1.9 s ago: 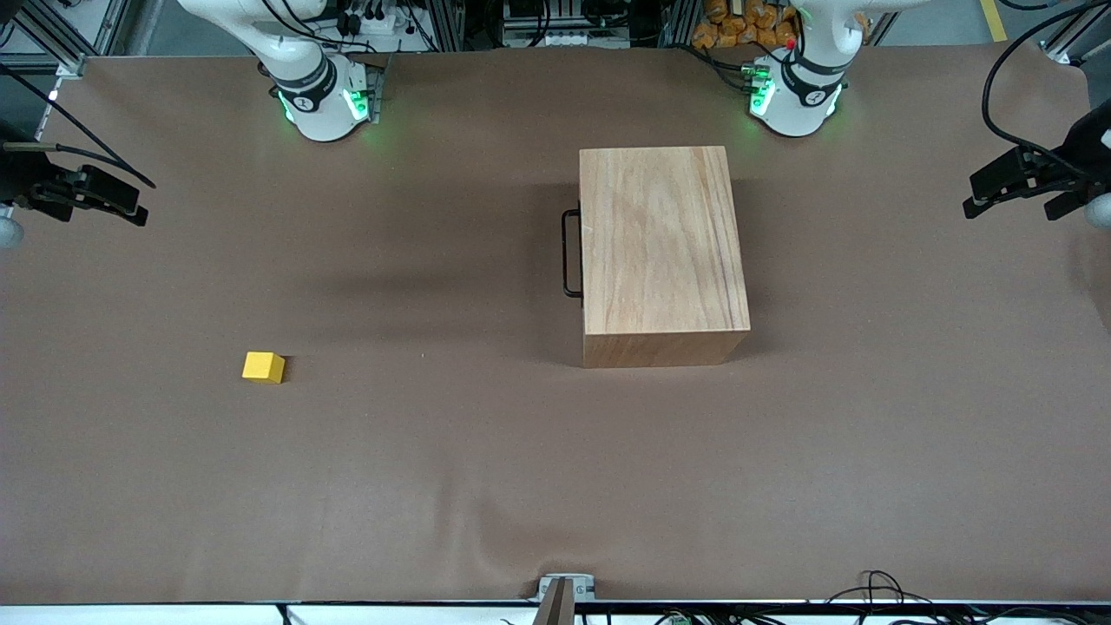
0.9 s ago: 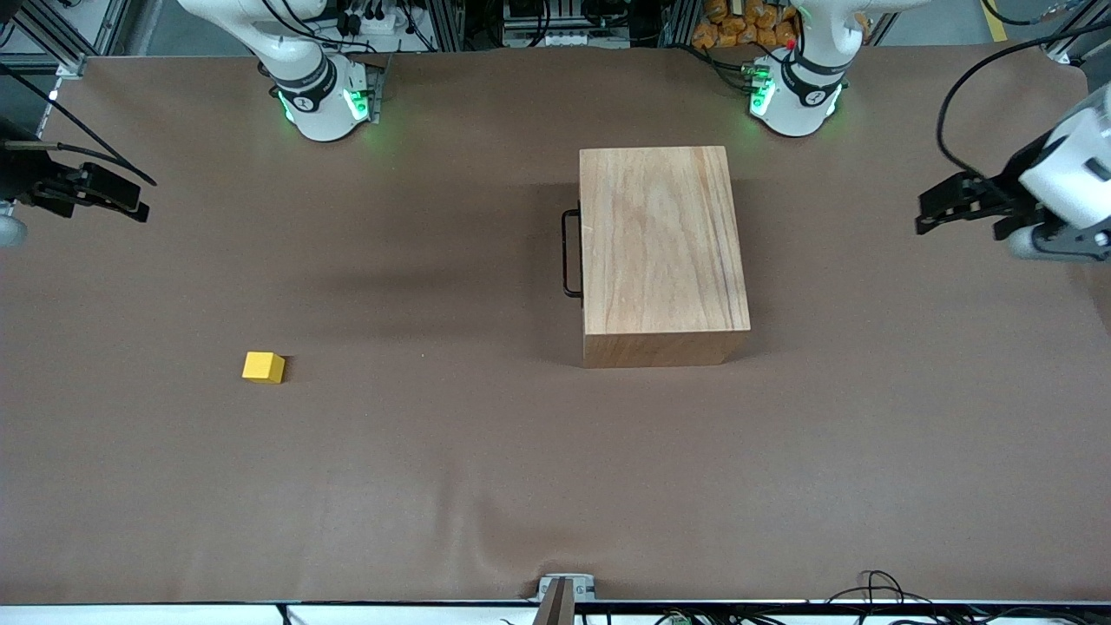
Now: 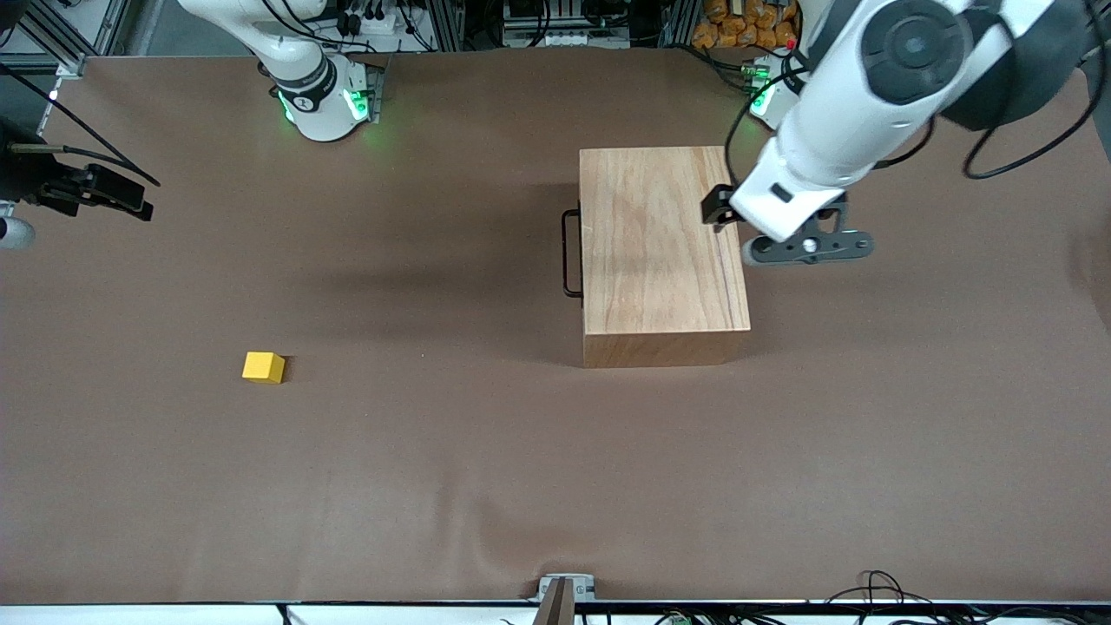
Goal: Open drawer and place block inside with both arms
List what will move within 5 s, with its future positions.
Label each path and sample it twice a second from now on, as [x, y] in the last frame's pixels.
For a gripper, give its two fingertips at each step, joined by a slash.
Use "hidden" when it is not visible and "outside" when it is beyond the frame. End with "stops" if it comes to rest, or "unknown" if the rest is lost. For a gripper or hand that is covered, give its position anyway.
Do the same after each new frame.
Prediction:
wooden drawer with black handle: [649, 257] [649, 257] [649, 257] [649, 257] [649, 257] [649, 257] [649, 257] [649, 257] [642, 257] [635, 257] [619, 257]
robot's left gripper: [717, 226]/[783, 222] [613, 238]/[673, 228] [551, 241]/[605, 228] [525, 248]/[576, 236] [511, 256]/[561, 244] [514, 261]/[562, 250] [521, 261]/[568, 250] [521, 259]/[568, 249] [518, 260]/[564, 251] [503, 263]/[550, 256] [485, 257]/[532, 253]
robot's right gripper: [80, 210]/[148, 214] [81, 209]/[149, 214] [84, 210]/[152, 214] [92, 212]/[160, 215] [96, 213]/[164, 215] [96, 213]/[164, 215] [98, 213]/[166, 215] [101, 212]/[168, 214] [101, 212]/[169, 214] [113, 214]/[181, 214] [118, 214]/[186, 214]

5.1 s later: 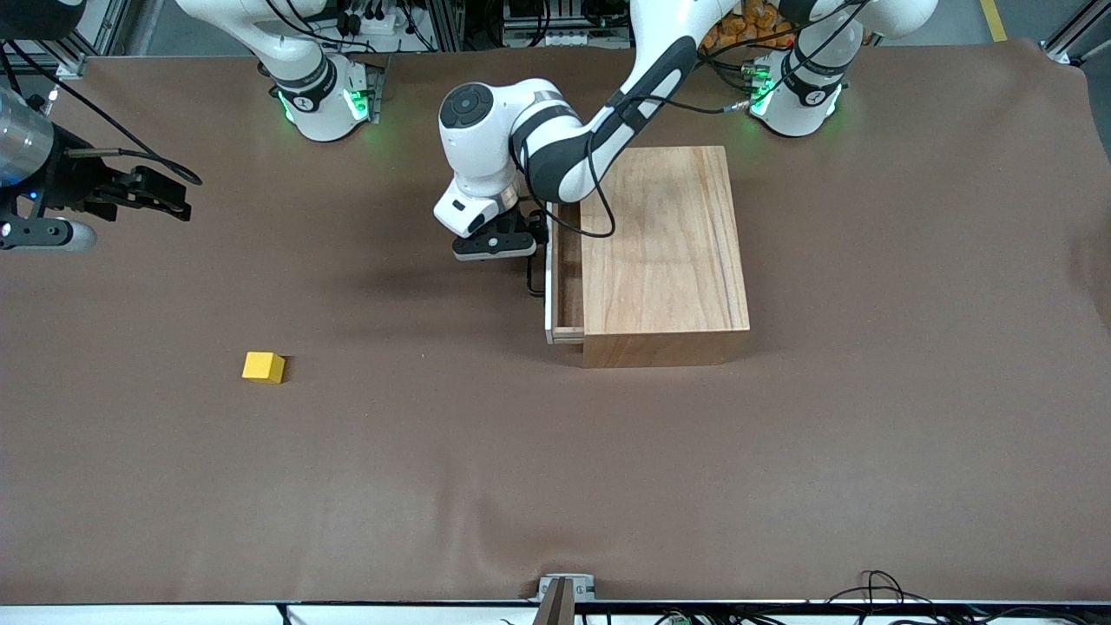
wooden drawer with black handle: [616, 257] [605, 257] [592, 257] [582, 258] [574, 259] stops
robot's left gripper: [483, 255]/[530, 251] [471, 253]/[519, 251] [461, 251]/[509, 250] [452, 252]/[501, 253] [437, 248]/[486, 252] [416, 235]/[466, 242] [427, 231]/[484, 234] [496, 236]/[559, 236] [645, 255]/[714, 257] [785, 250]/[858, 253] [901, 210]/[985, 215]
robot's right gripper: [118, 214]/[187, 214] [117, 214]/[186, 214] [114, 214]/[182, 214] [115, 215]/[184, 215] [117, 218]/[185, 218] [127, 220]/[195, 219] [128, 235]/[192, 236] [171, 277]/[229, 279] [200, 328]/[251, 332] [221, 362]/[269, 366] [229, 362]/[273, 367]

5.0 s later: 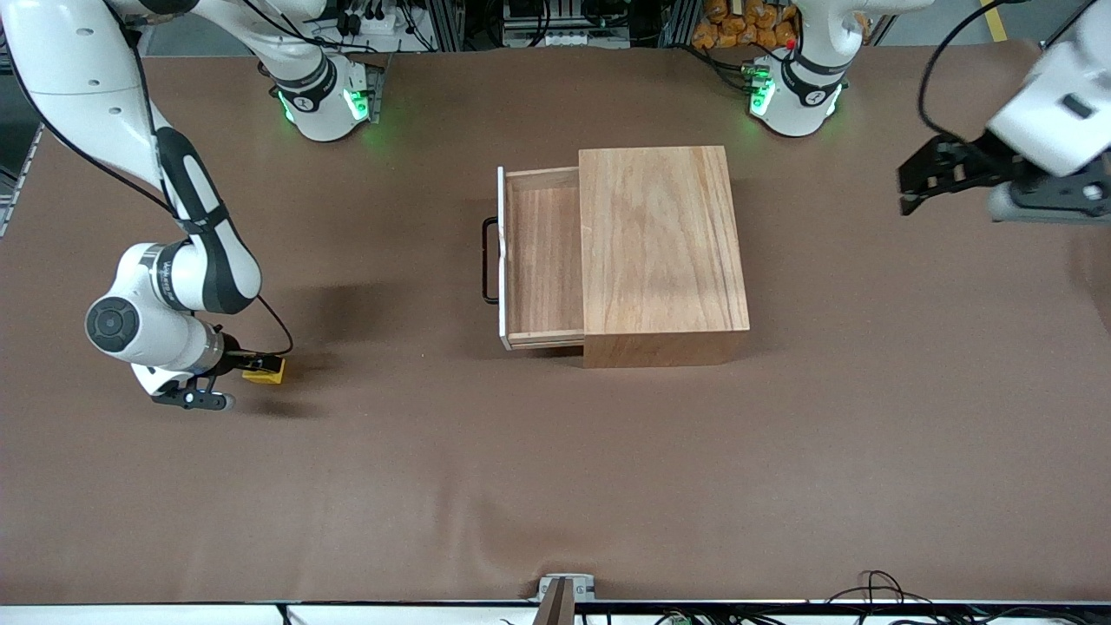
yellow block: [264, 368] [254, 372] [212, 348] [189, 294] [286, 257] [373, 243] hidden hidden hidden [542, 266] [542, 266]
robot's left gripper: [904, 210]/[987, 215] [946, 196]/[1022, 194] [934, 174]/[1008, 172] [954, 197]/[1028, 194] [955, 214]/[1029, 211] stops
robot's right gripper: [229, 362]/[273, 367] [248, 366]/[275, 369] [203, 353]/[232, 355] [166, 281]/[200, 279] [265, 256]/[299, 250] [407, 241]/[442, 234] [505, 252]/[537, 248] [522, 260]/[552, 257] [529, 255]/[560, 253] [517, 256]/[567, 252] [505, 261]/[556, 258]

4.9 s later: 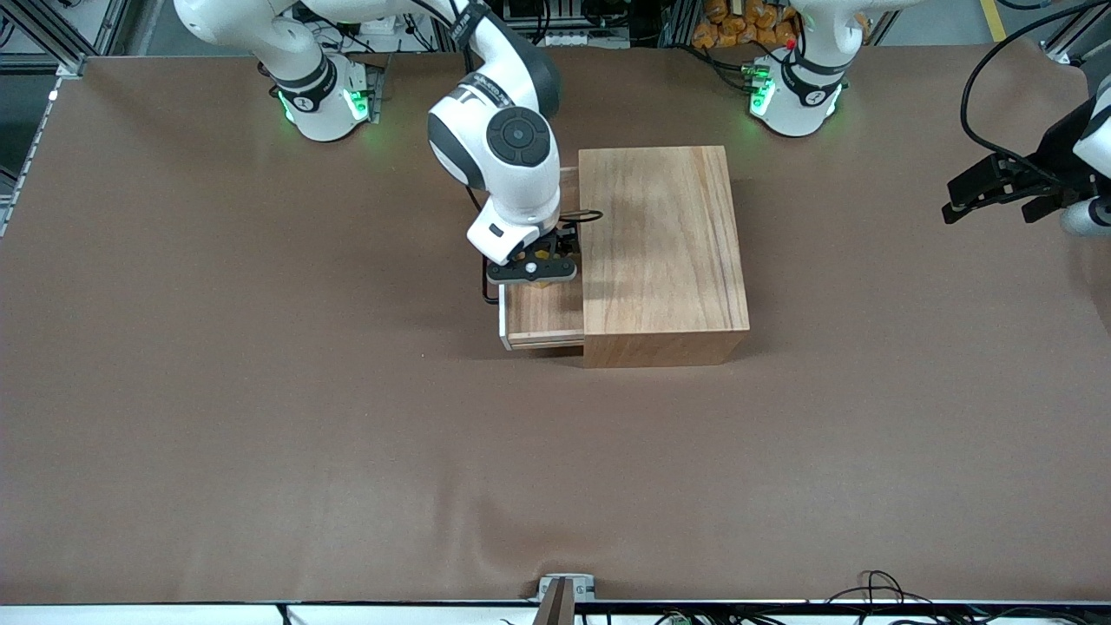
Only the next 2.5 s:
robot's right gripper: [508, 261]/[559, 258] [452, 258]/[509, 257] [320, 285]/[382, 280] [179, 280]/[246, 268] [99, 228]/[171, 221] [62, 205]/[135, 202]

